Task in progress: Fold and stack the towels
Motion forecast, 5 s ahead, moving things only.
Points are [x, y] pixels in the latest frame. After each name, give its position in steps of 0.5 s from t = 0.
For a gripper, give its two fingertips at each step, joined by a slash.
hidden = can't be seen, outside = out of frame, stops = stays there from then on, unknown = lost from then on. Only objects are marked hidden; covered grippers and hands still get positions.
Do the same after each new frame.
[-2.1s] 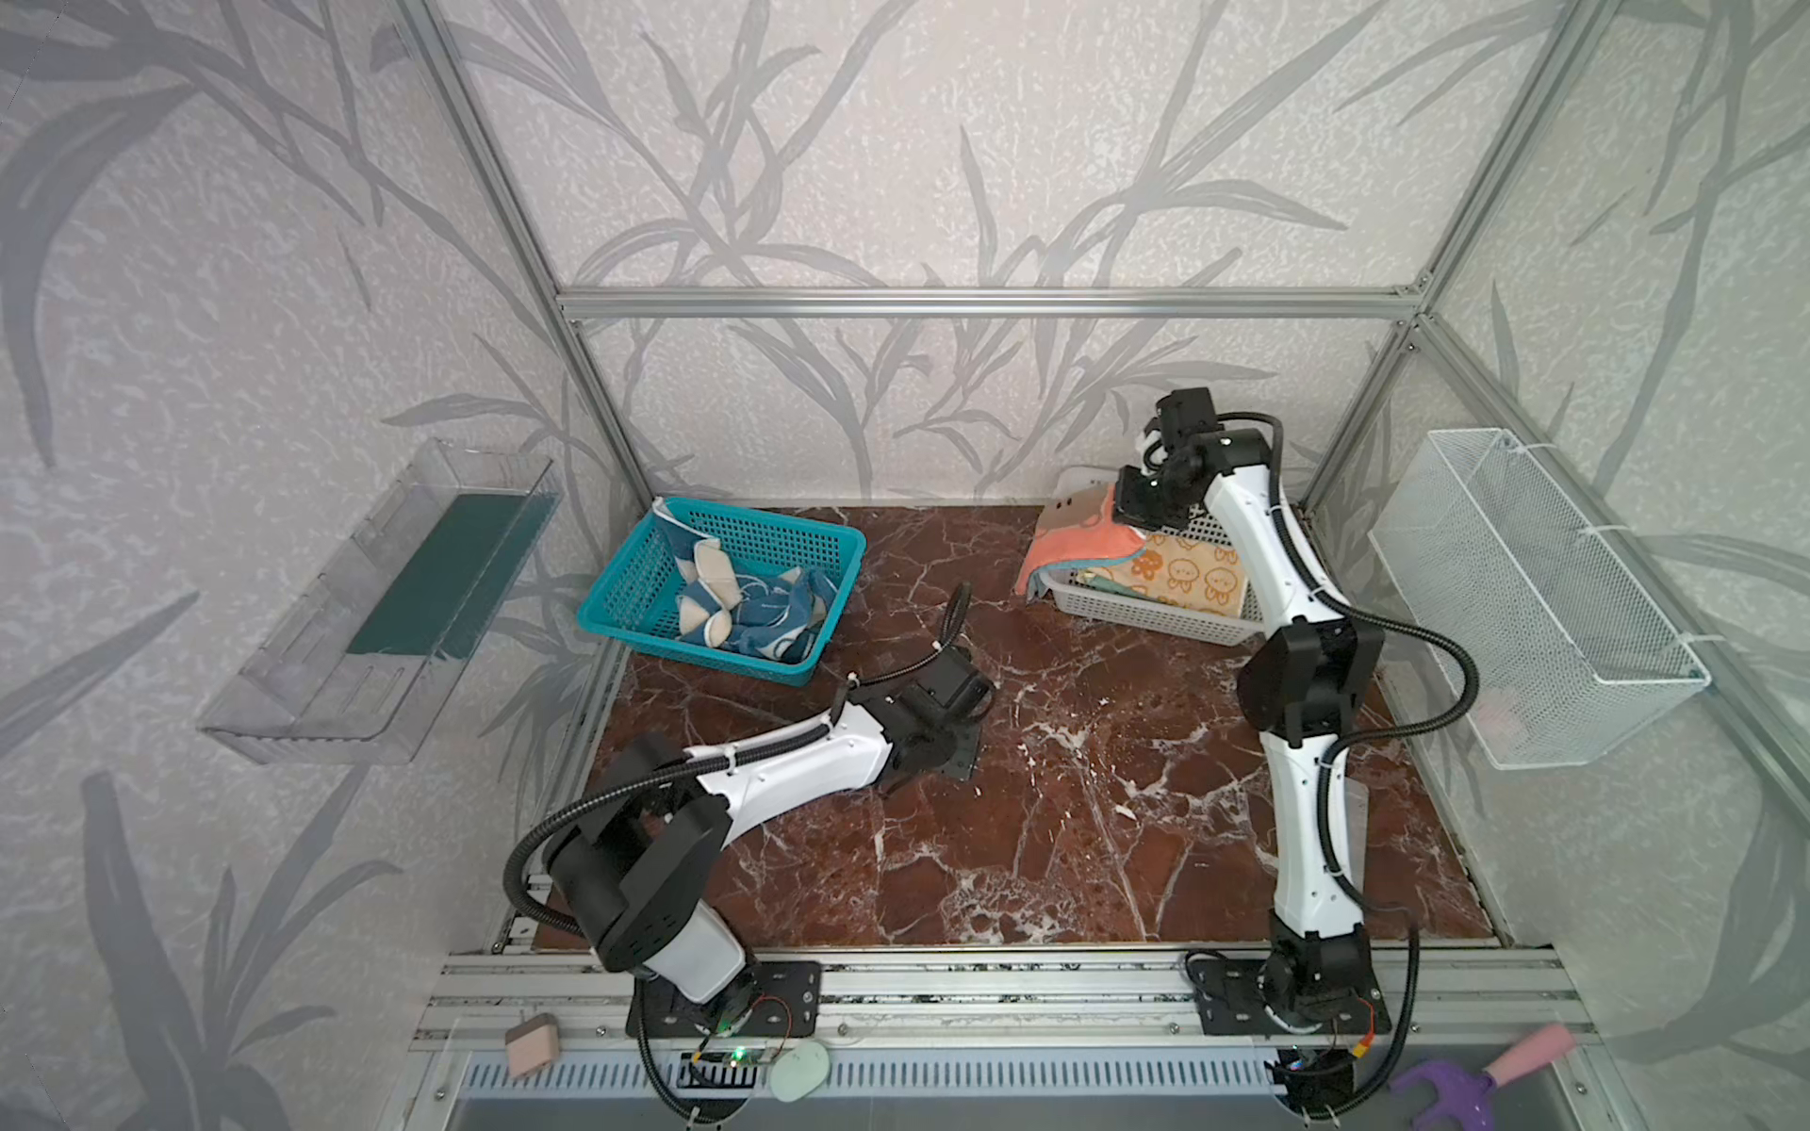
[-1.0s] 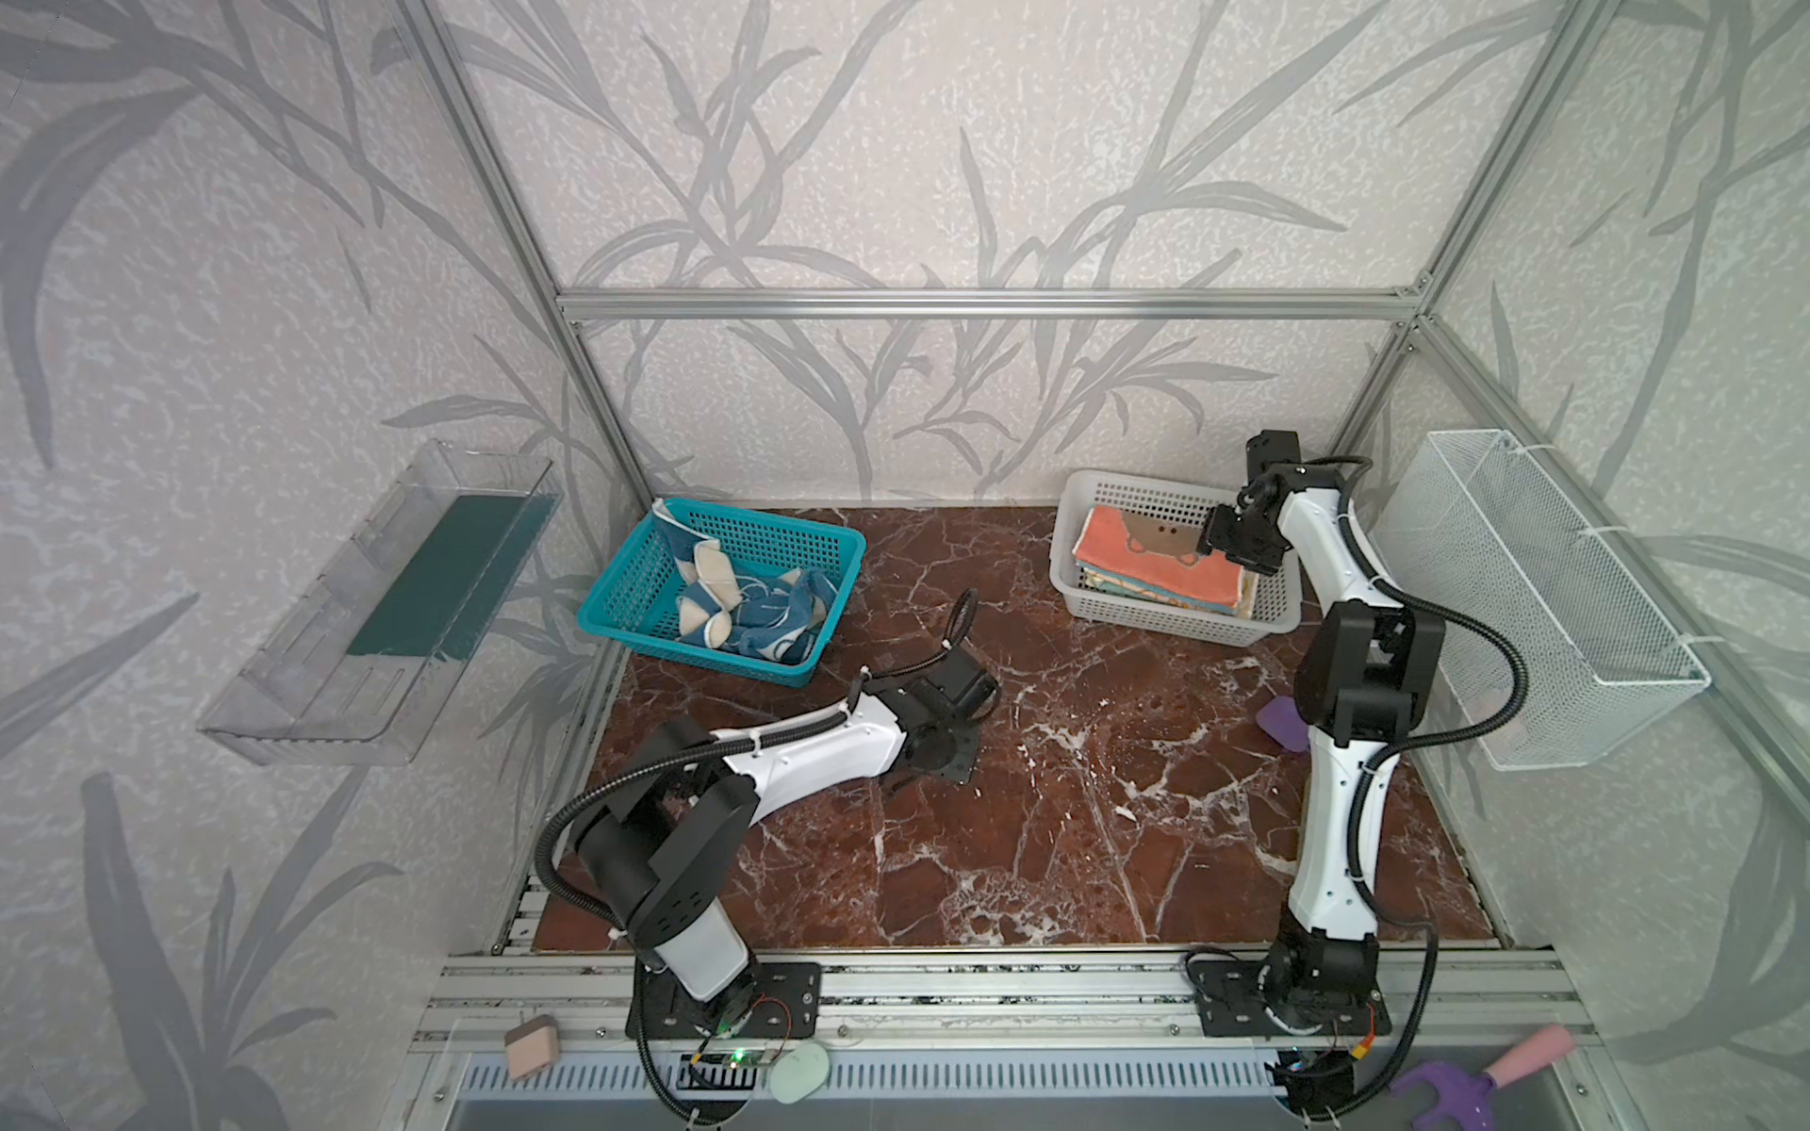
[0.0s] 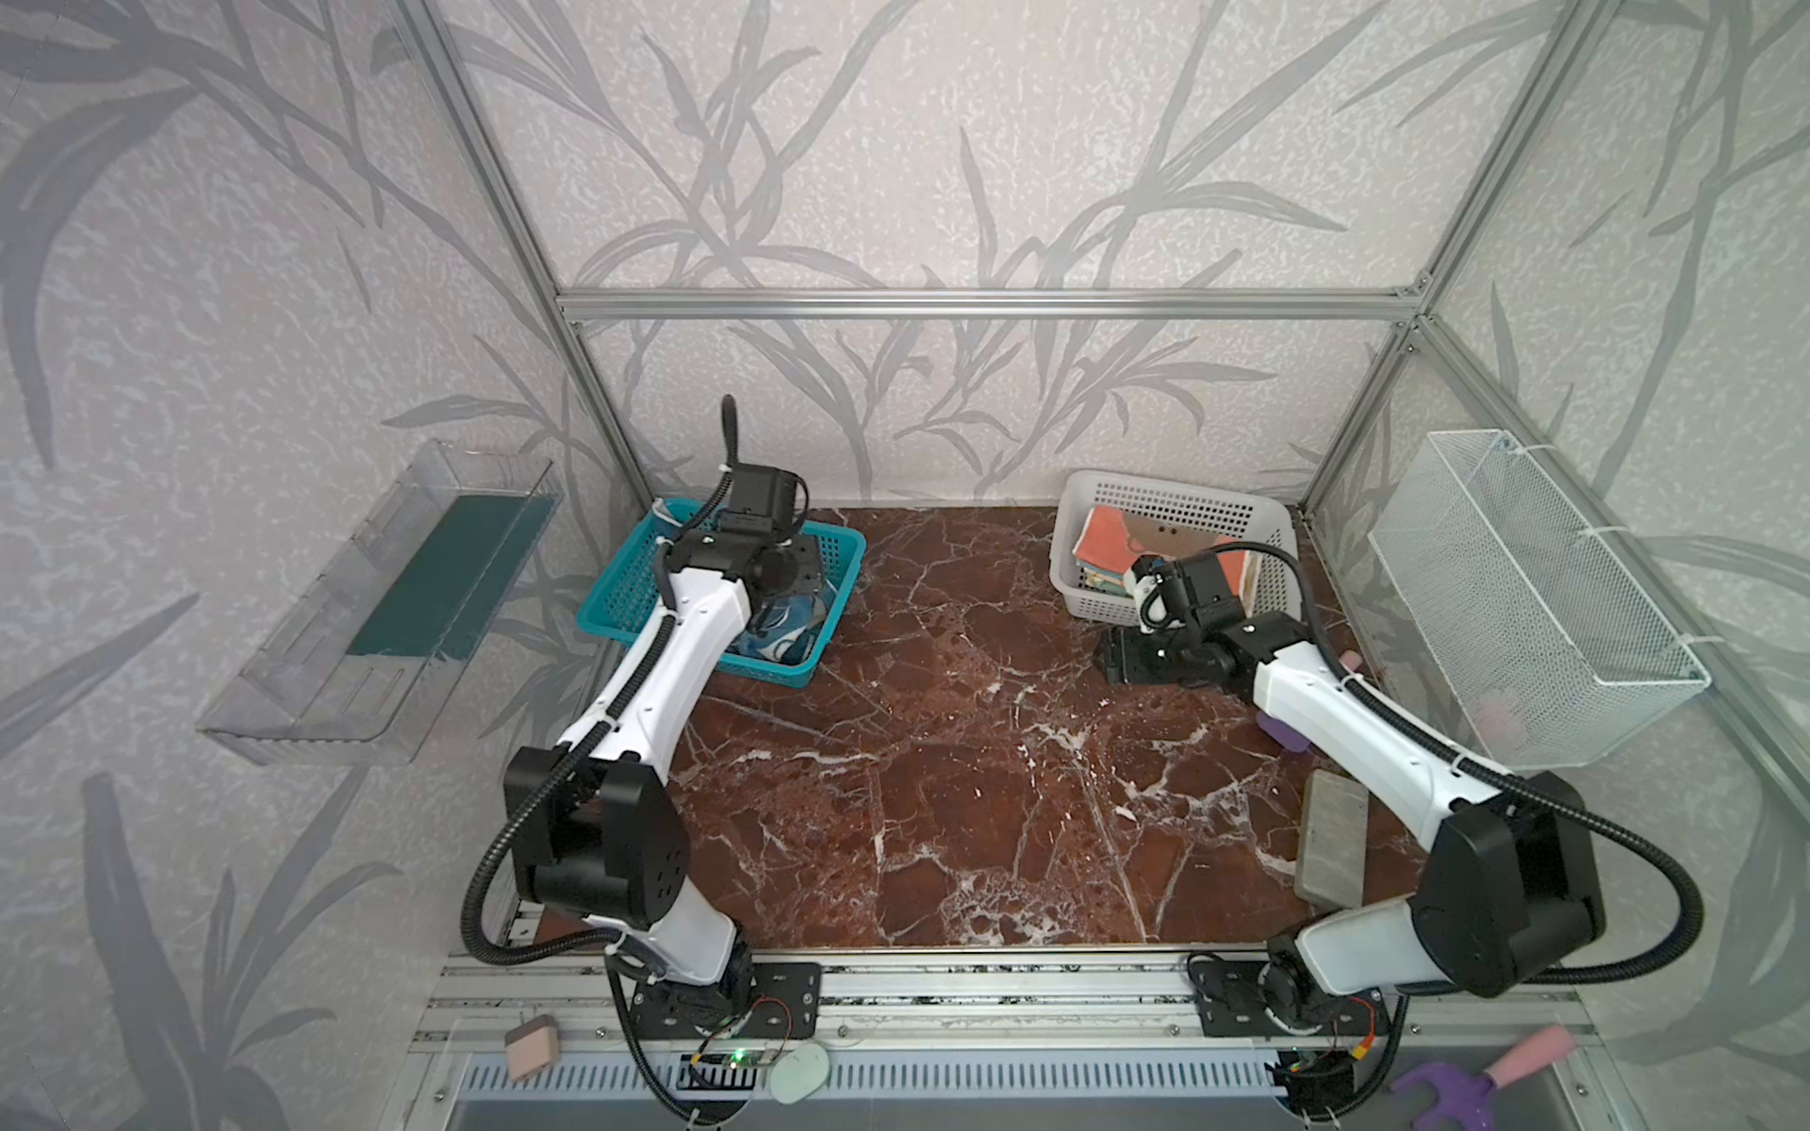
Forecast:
blue and cream Doraemon towel: [744, 599] [756, 580] [769, 560] [980, 530] [972, 784] [971, 786] [976, 788] [975, 796] [959, 806] [967, 811] [973, 814]
robot's left gripper: [768, 576]/[813, 568] [797, 625]/[829, 620] [787, 455]/[788, 455] [893, 388]/[894, 388] [863, 683]/[893, 680] [981, 785]/[1013, 797] [1022, 784]/[1022, 784] [1005, 620]/[1006, 620] [887, 645]/[901, 645] [960, 674]/[986, 680] [1031, 693]/[1058, 704]
robot's right gripper: [1095, 657]/[1139, 656] [1067, 693]/[1109, 692] [1064, 693]/[1106, 692] [1089, 688]/[1132, 687] [1103, 746]/[1146, 751] [1132, 784]/[1180, 790] [1154, 779]/[1155, 779] [1100, 612]/[1102, 612] [1047, 846]/[1051, 843] [1080, 820]/[1109, 809] [1111, 802]/[1142, 804]

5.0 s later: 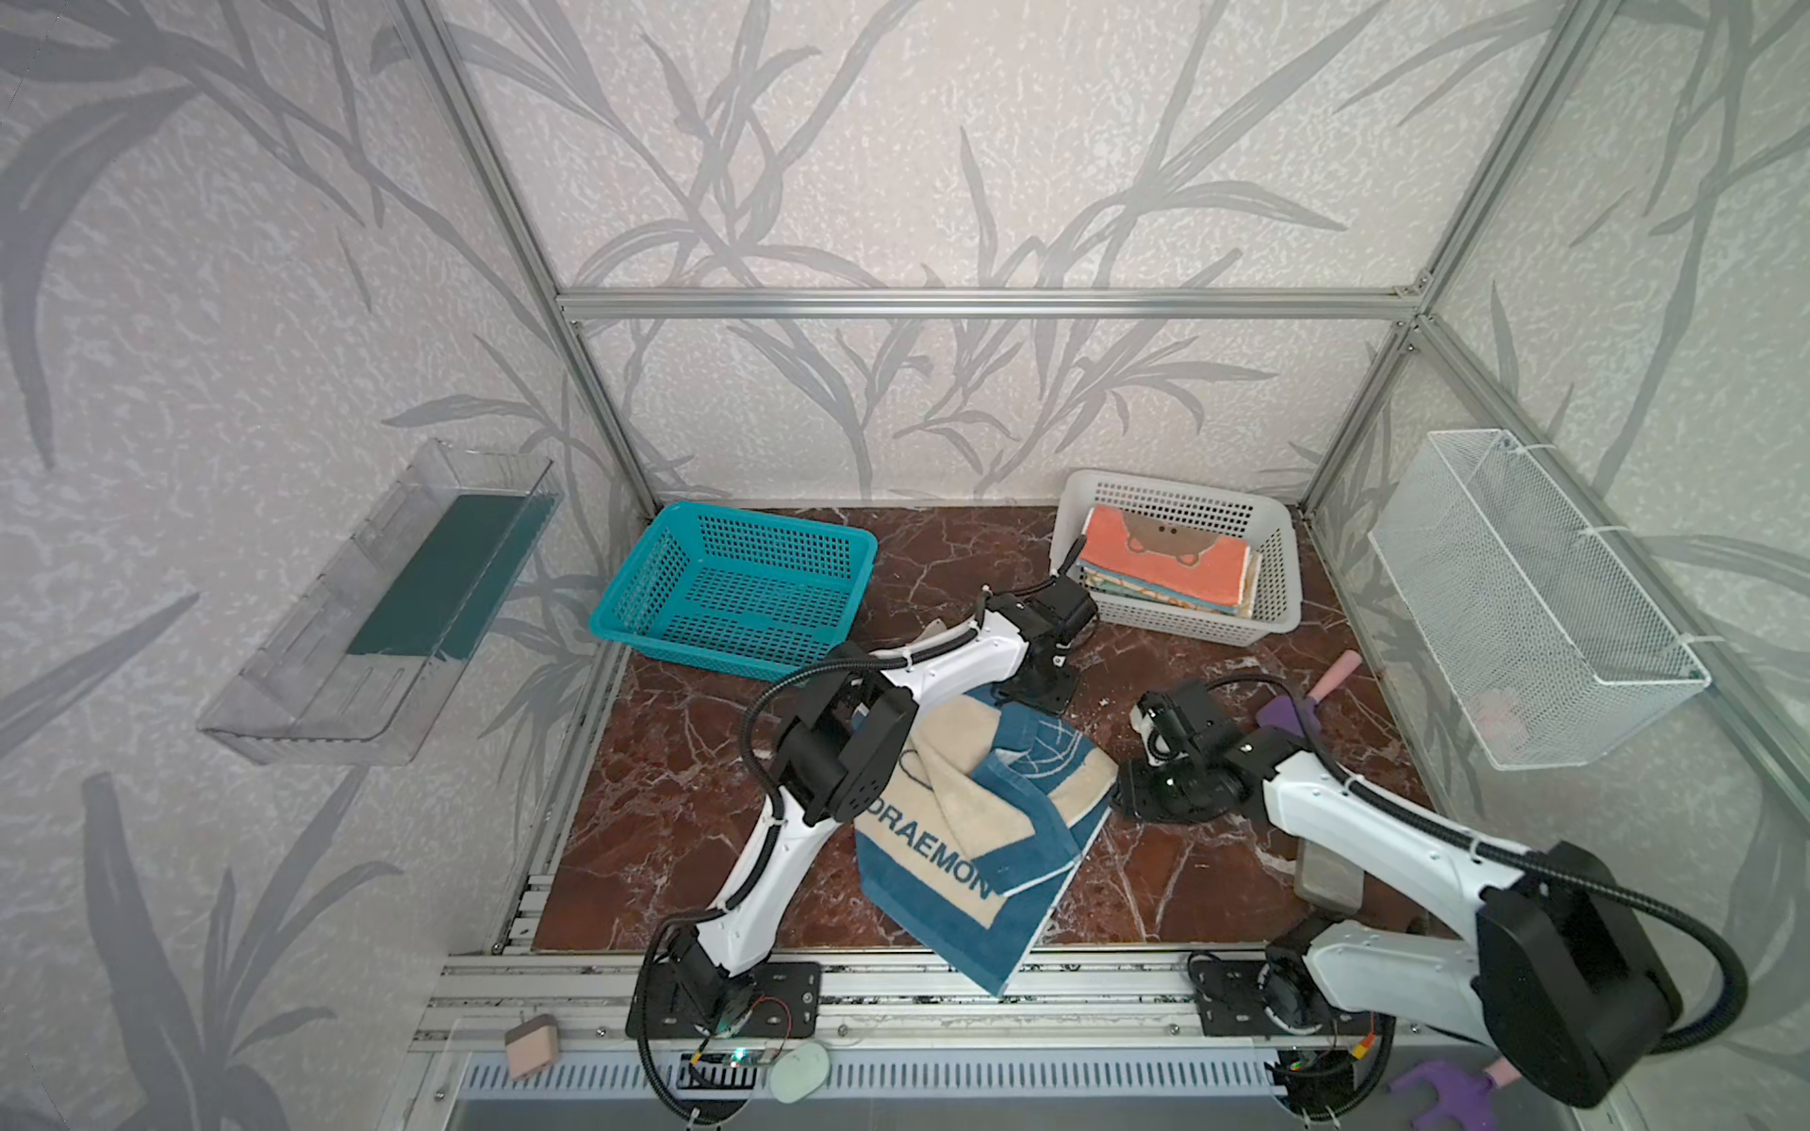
blue and cream Doraemon towel: [973, 814] [976, 814] [976, 814] [980, 812] [981, 809] [981, 800] [981, 789] [982, 779] stops
robot's left gripper: [1031, 693]/[1058, 704] [1027, 693]/[1047, 701] [1026, 692]/[1028, 693] [970, 654]/[970, 654] [927, 683]/[927, 683] [917, 685]/[918, 685] [908, 687]/[908, 687] [864, 639]/[865, 639] [886, 668]/[886, 668] [888, 686]/[889, 686] [883, 684]/[883, 684]
robot's right gripper: [1111, 802]/[1142, 804] [1077, 764]/[1097, 762] [1091, 762]/[1091, 761] [1096, 757]/[1097, 757] [1090, 746]/[1123, 739] [1091, 830]/[1113, 829] [1071, 829]/[1072, 829] [1077, 733]/[1078, 733] [1080, 802]/[1102, 791] [1068, 807]/[1091, 797] [1080, 802]/[1108, 799]

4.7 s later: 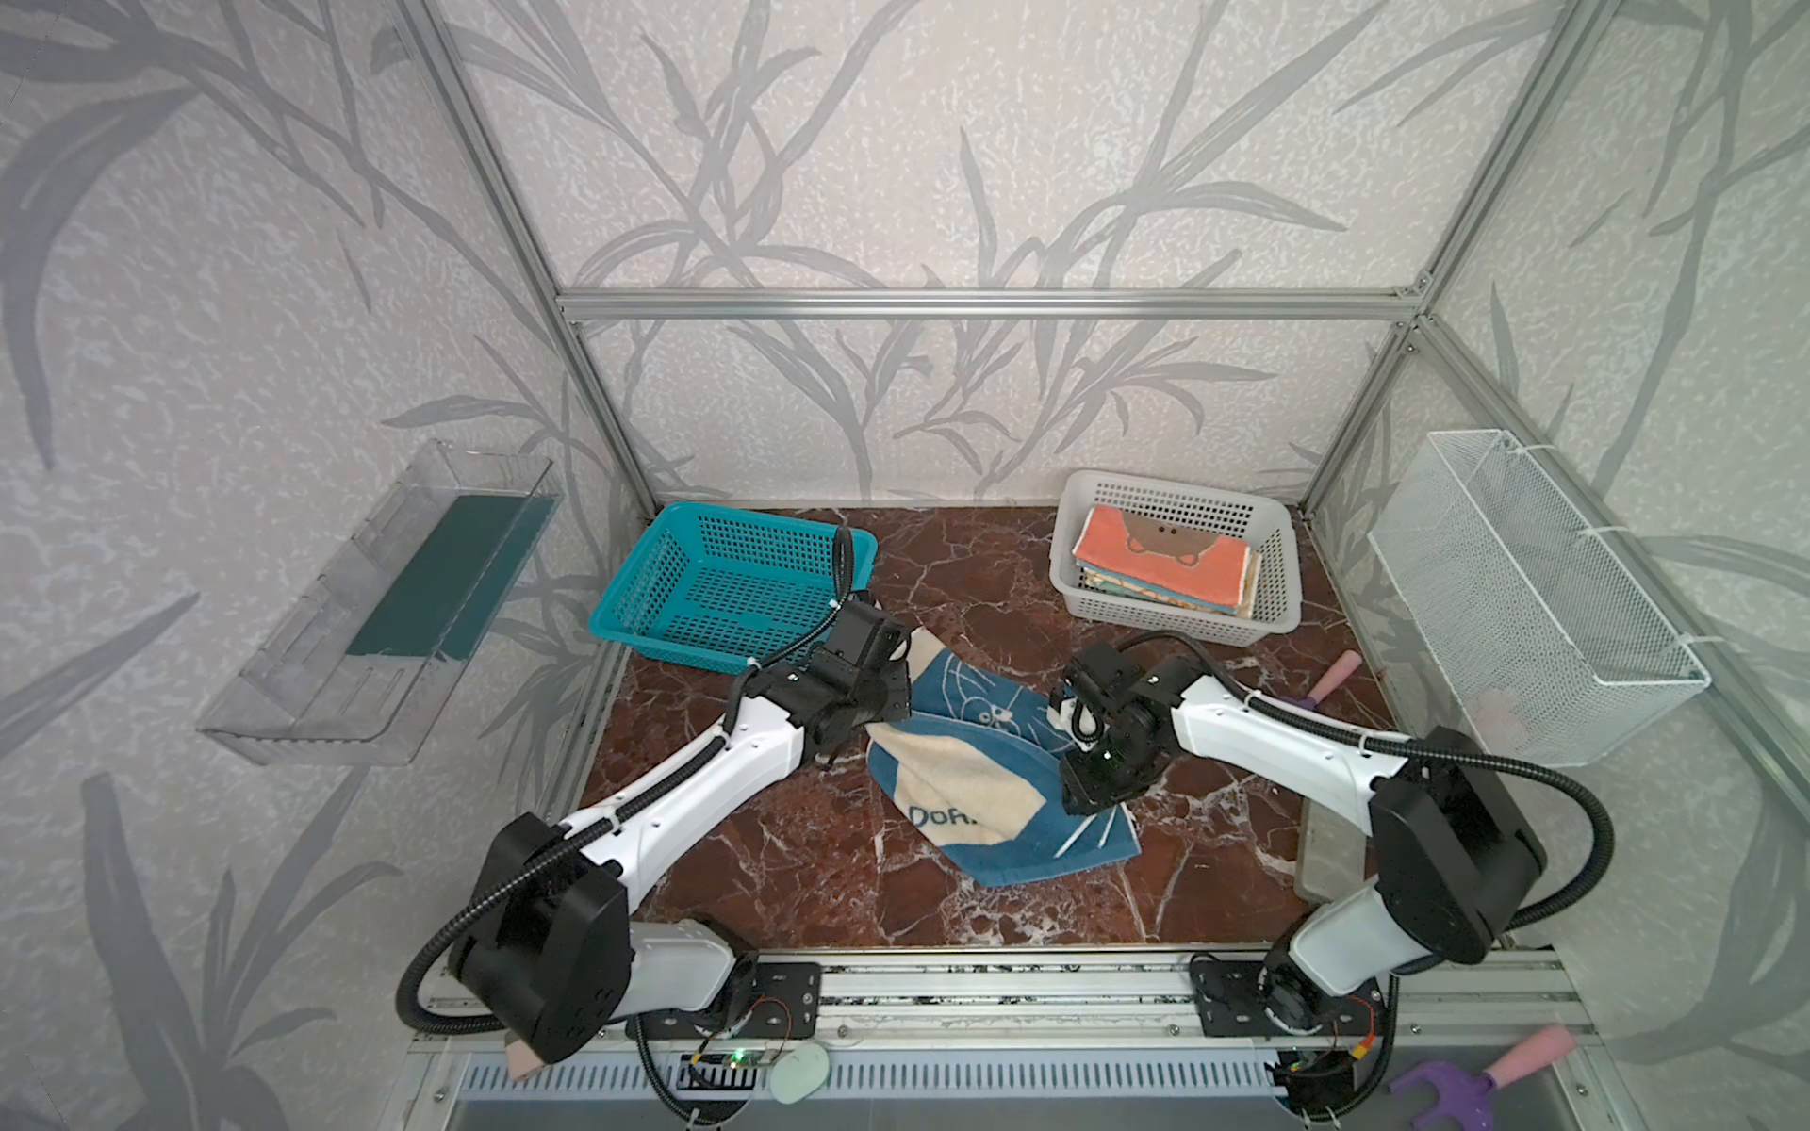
blue and cream Doraemon towel: [990, 769] [990, 769] [995, 772] [1005, 702] [1012, 621] [1029, 582] [1052, 571] [1015, 637] [1002, 690] [996, 724] [983, 751]
robot's left gripper: [886, 685]/[886, 685] [881, 683]/[882, 683] [856, 663]/[857, 663] [815, 540]/[815, 540] [779, 396]/[779, 396] [738, 292]/[739, 292] [761, 276]/[761, 276] [855, 386]/[855, 386] [855, 468]/[855, 468] [869, 620]/[869, 620] [917, 741]/[917, 741]
robot's right gripper: [1068, 809]/[1093, 800] [1065, 801]/[1088, 800] [1083, 742]/[1084, 742] [1147, 615]/[1148, 614] [1248, 456]/[1250, 455] [1449, 364]/[1451, 361] [1399, 320]/[1402, 318] [1154, 369]/[1156, 368] [1088, 441]/[1089, 440] [1088, 613]/[1089, 613] [1056, 769]/[1057, 768]

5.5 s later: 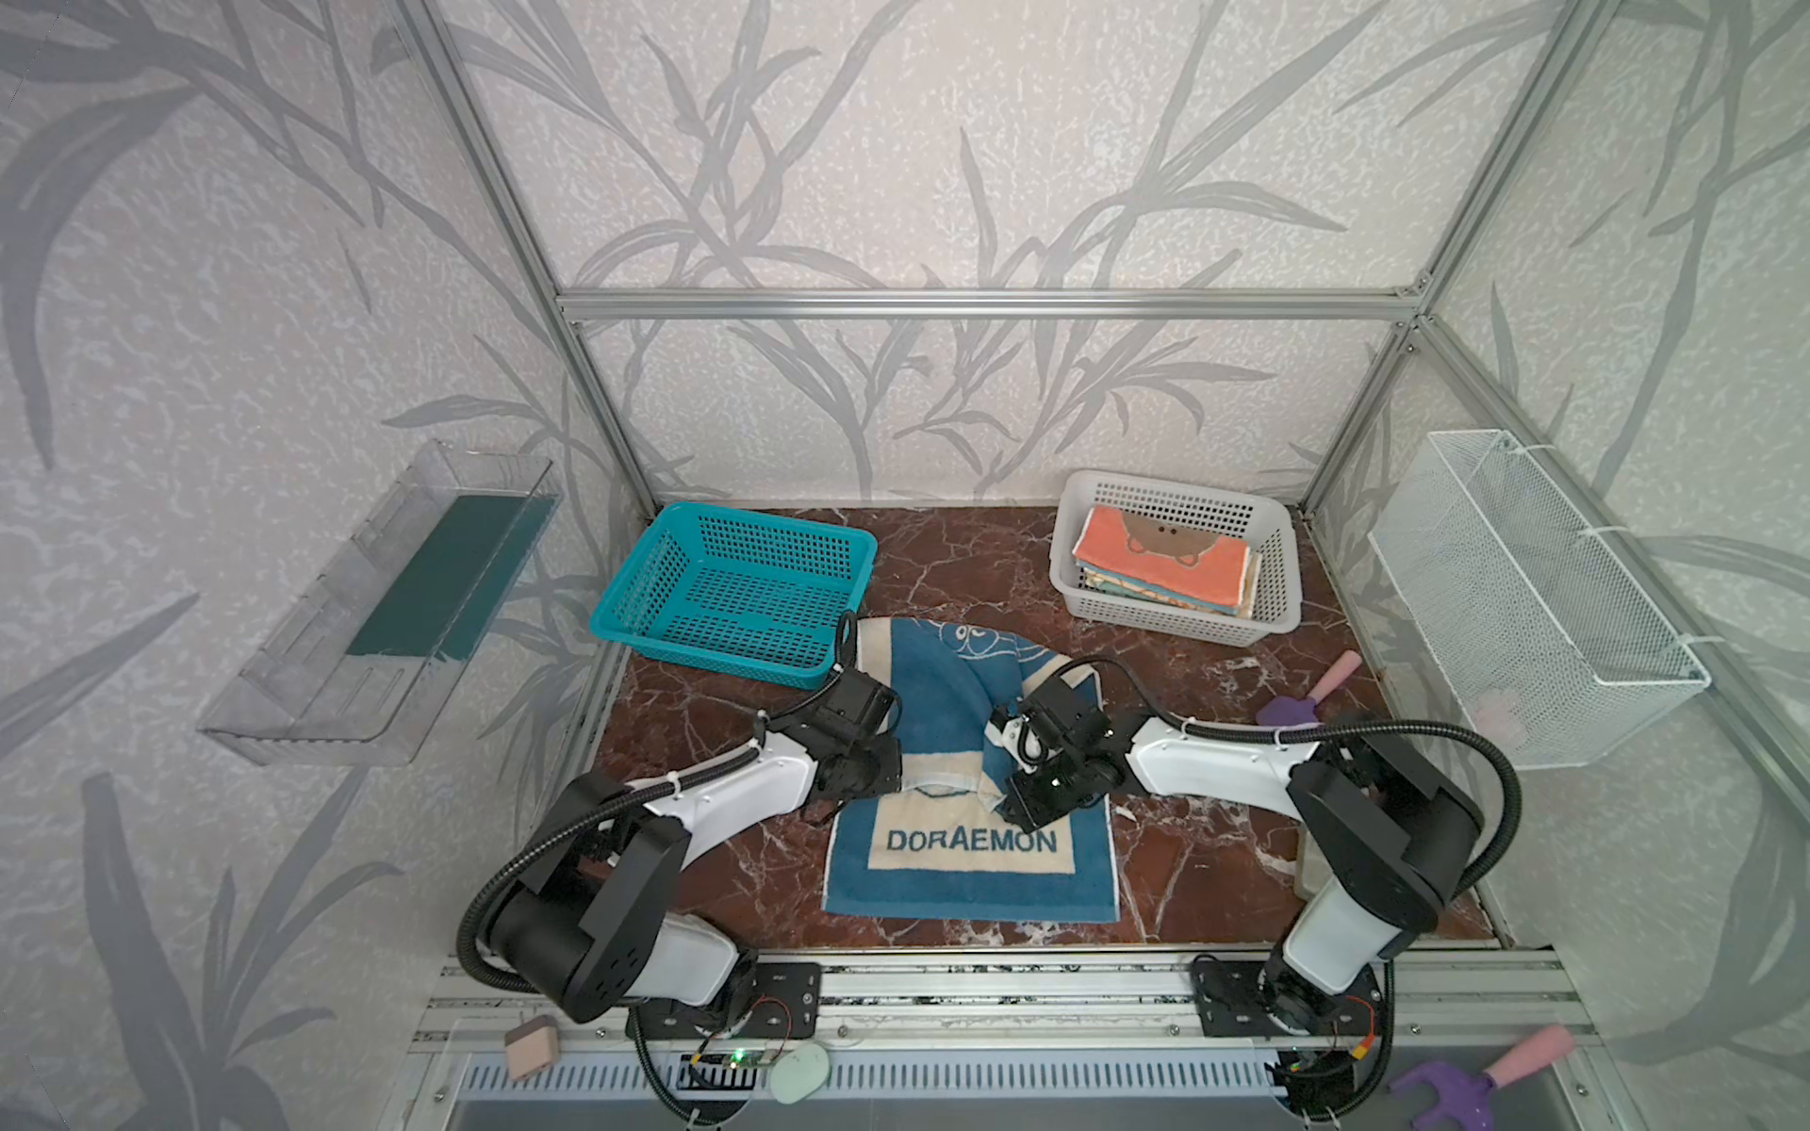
blue and cream Doraemon towel: [970, 778] [972, 780] [973, 740] [973, 741] [973, 758] [974, 784] [992, 759] [1005, 748] [1008, 755] [999, 762] [993, 773]
robot's left gripper: [883, 775]/[883, 775] [880, 664]/[880, 664] [858, 547]/[858, 547] [842, 542]/[843, 542] [849, 612]/[849, 612] [855, 801]/[855, 801] [892, 770]/[892, 770] [873, 690]/[873, 690] [887, 814]/[887, 814] [848, 802]/[848, 802] [854, 783]/[854, 783]
robot's right gripper: [1008, 815]/[1009, 815] [1040, 680]/[1041, 679] [1080, 502]/[1081, 501] [1085, 471]/[1087, 470] [1108, 639]/[1109, 638] [1080, 813]/[1081, 813] [1103, 751]/[1104, 750] [1113, 727]/[1114, 727] [1118, 791]/[1120, 791] [1087, 824]/[1088, 824] [1112, 783]/[1114, 782]

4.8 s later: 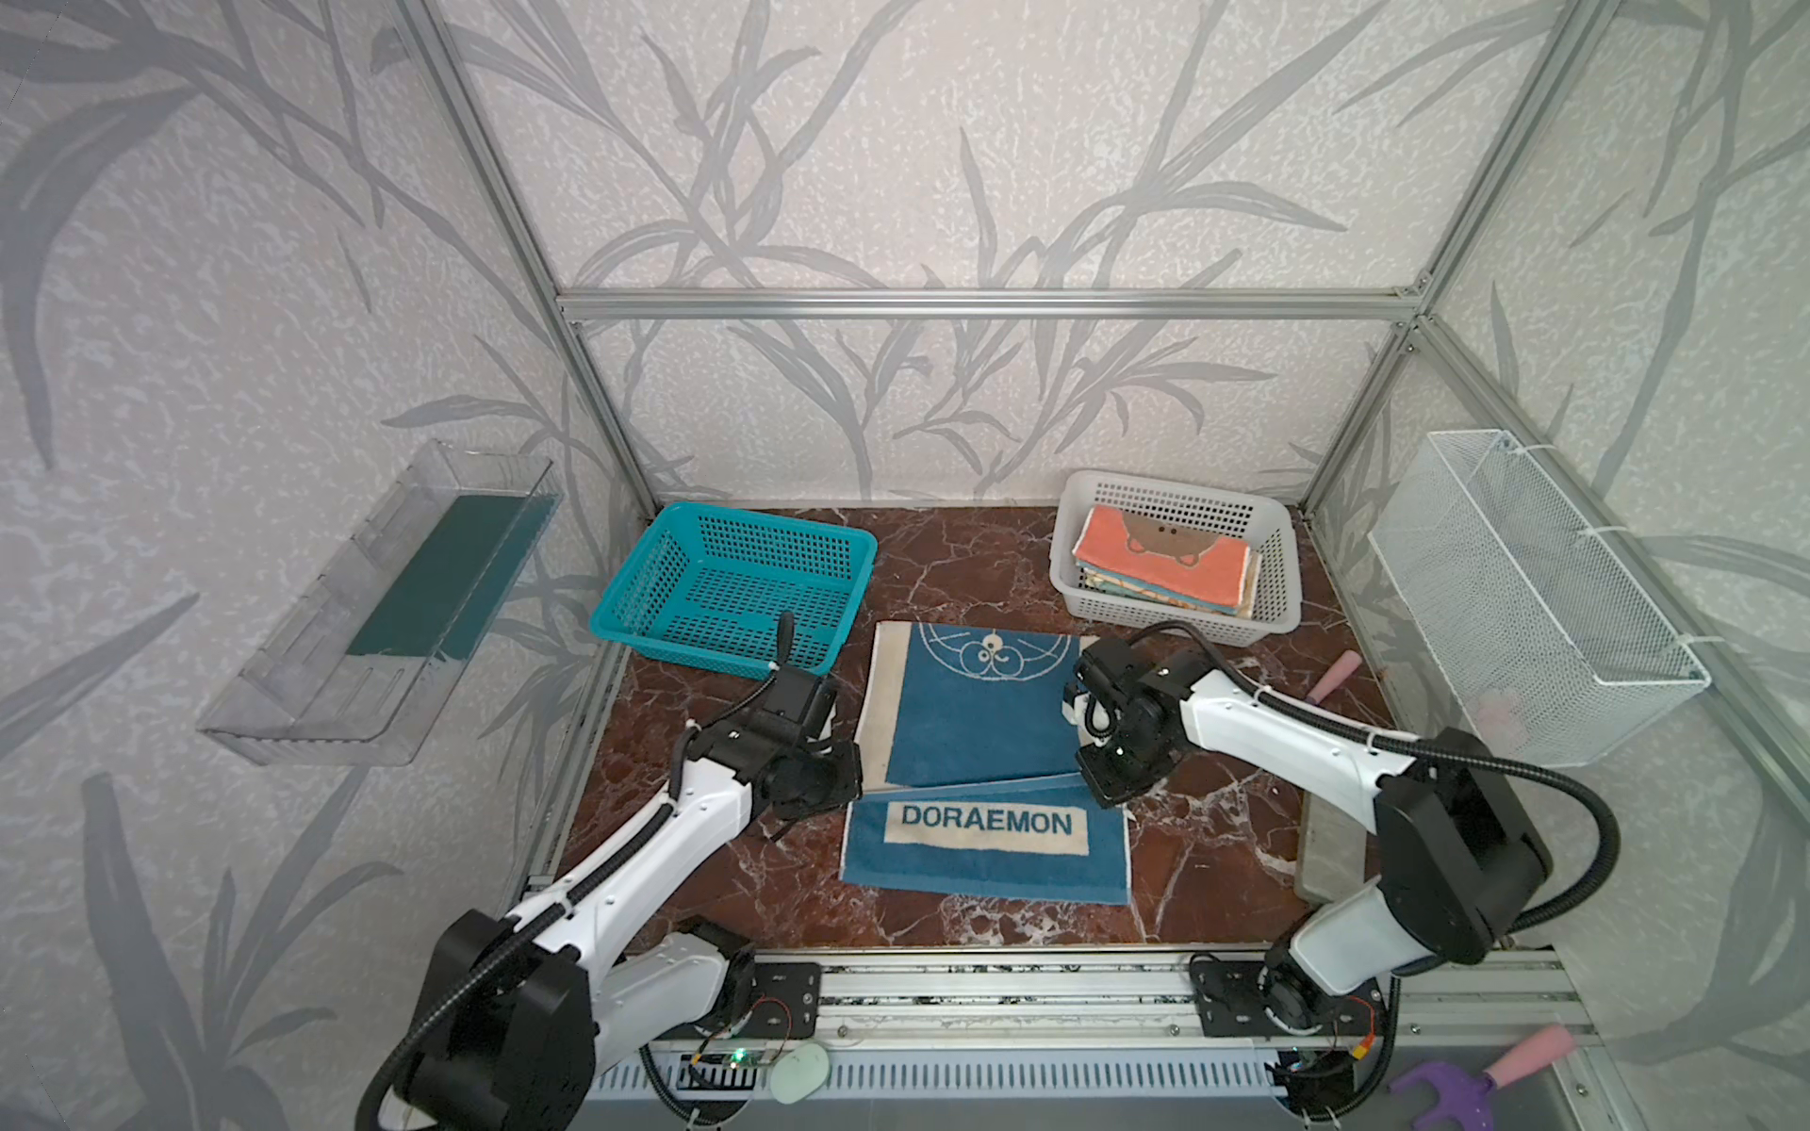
robot's left gripper: [850, 790]/[850, 789] [863, 815]/[864, 815] [843, 833]/[843, 833] [830, 754]/[830, 754] [829, 752]/[830, 752] [831, 826]/[837, 822] [814, 807]/[828, 799] [853, 857]/[864, 854] [863, 876]/[870, 874] [918, 680]/[940, 676] [873, 671]/[907, 667]
robot's right gripper: [1100, 797]/[1102, 796] [1126, 828]/[1127, 827] [1085, 809]/[1087, 809] [1075, 747]/[1076, 746] [1105, 752]/[1107, 751] [1085, 843]/[1093, 838] [1069, 857]/[1090, 844] [1070, 874]/[1079, 872] [1106, 895]/[1118, 892] [1122, 717]/[1138, 720] [1100, 686]/[1127, 694]

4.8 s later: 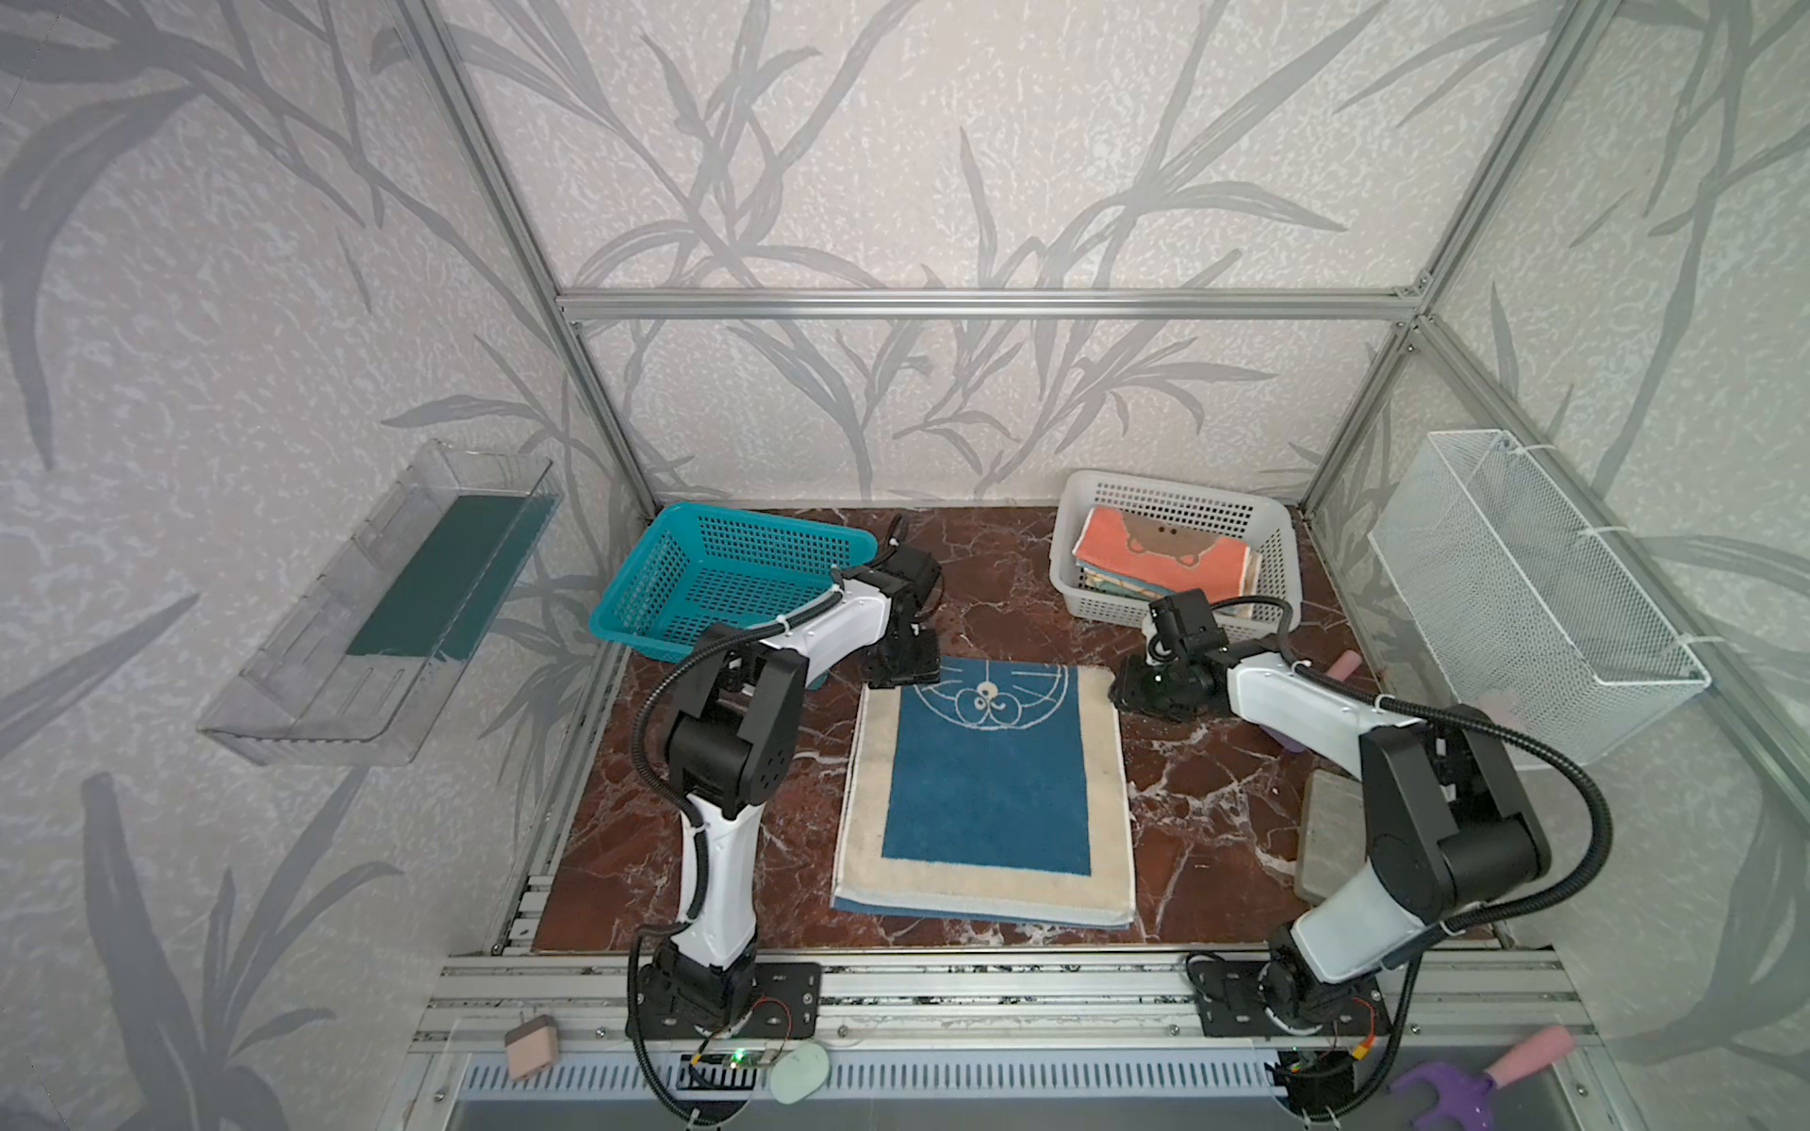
robot's left gripper: [895, 683]/[929, 679] [855, 662]/[895, 656] [883, 662]/[892, 661] [889, 633]/[889, 633] [885, 627]/[885, 627] [880, 712]/[880, 712] [880, 732]/[880, 732] [883, 747]/[885, 747] [835, 745]/[866, 740] [863, 784]/[882, 772] [865, 777]/[881, 768]
robot's right gripper: [1109, 693]/[1135, 701] [1091, 673]/[1117, 680] [1097, 670]/[1102, 672] [1110, 645]/[1110, 646] [1119, 624]/[1120, 625] [1114, 716]/[1114, 717] [1132, 718]/[1155, 725] [1107, 719]/[1118, 724] [1134, 776]/[1161, 784] [1110, 746]/[1137, 755] [1099, 749]/[1121, 756]

